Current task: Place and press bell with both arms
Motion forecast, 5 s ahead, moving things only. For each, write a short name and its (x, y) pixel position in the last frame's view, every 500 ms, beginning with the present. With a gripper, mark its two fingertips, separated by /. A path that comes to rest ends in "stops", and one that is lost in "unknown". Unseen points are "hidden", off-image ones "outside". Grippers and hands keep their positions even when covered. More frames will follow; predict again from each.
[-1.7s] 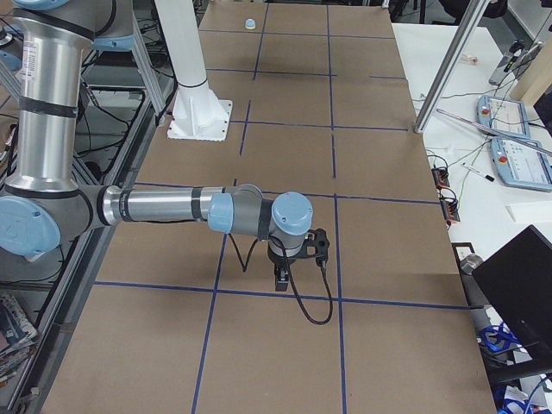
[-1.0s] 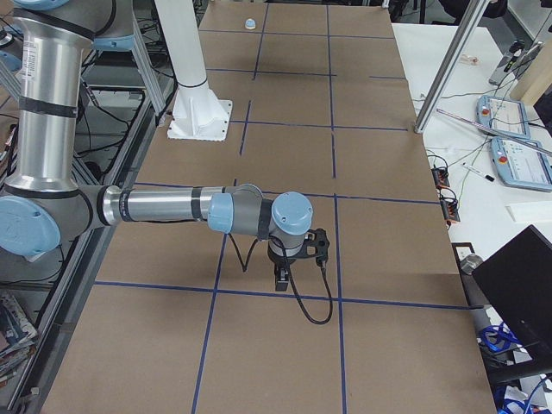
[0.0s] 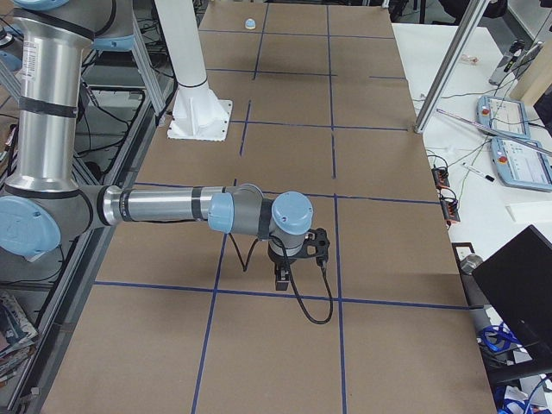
robot's left gripper: outside outside/(299, 3) (296, 11)/(294, 19) (277, 13)/(275, 20) (261, 13)/(258, 19) (255, 18)/(251, 24) (254, 19)/(250, 26) (253, 21)/(249, 28) stops

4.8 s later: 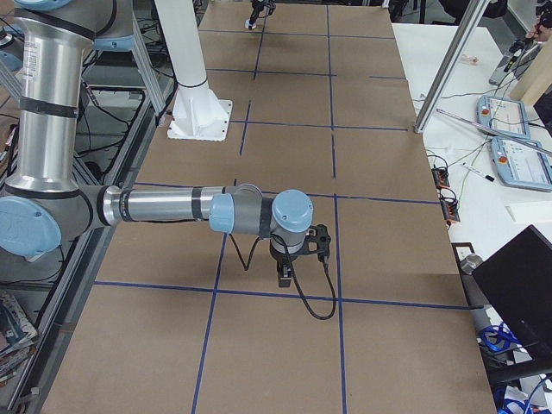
small blue and white bell: (250, 24) (261, 32) (271, 39) (286, 55) (302, 74) (307, 95) (313, 115) (312, 119) stops
robot's left gripper: (253, 24)/(249, 30) (257, 28)/(254, 32) (271, 39)/(269, 41) (293, 56)/(292, 59) (306, 74)/(306, 80) (319, 100)/(320, 107) (316, 115)/(316, 123) (315, 118)/(315, 127) (313, 119)/(314, 128) (313, 118)/(314, 128) (316, 114)/(317, 127)

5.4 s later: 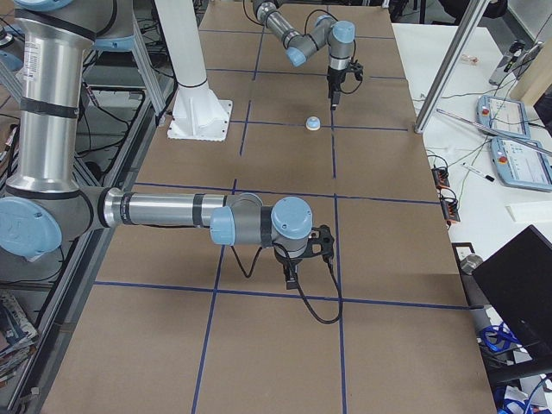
robot's left gripper: (329, 100)/(331, 112) (334, 72)/(336, 81) (333, 41)/(331, 50) (326, 6)/(321, 14) outside outside stops
robot's right gripper: (287, 251)/(290, 281) (295, 247)/(296, 277) (299, 249)/(299, 279) (297, 251)/(297, 281) (303, 225)/(302, 253) (314, 160)/(313, 184) (317, 120)/(314, 132) (318, 113)/(318, 113) (319, 113)/(319, 113) (317, 118)/(317, 118) (316, 119)/(316, 119)

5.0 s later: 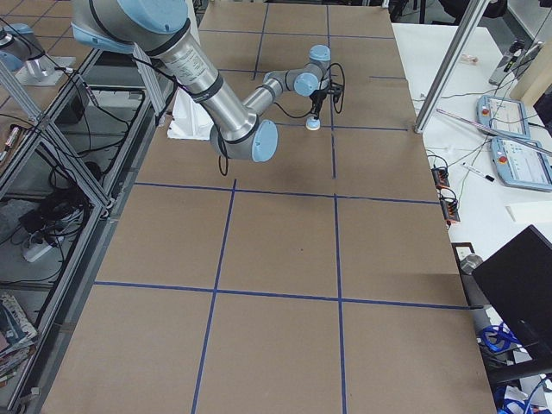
robot's right gripper: (316, 119)/(316, 119) (315, 119)/(315, 119) (319, 114)/(319, 114) (319, 130)/(319, 130) (319, 177)/(318, 189) (299, 226)/(301, 253) (281, 265)/(285, 295) (287, 264)/(291, 295) (291, 259)/(296, 289) (296, 260)/(303, 289) (297, 259)/(303, 288)

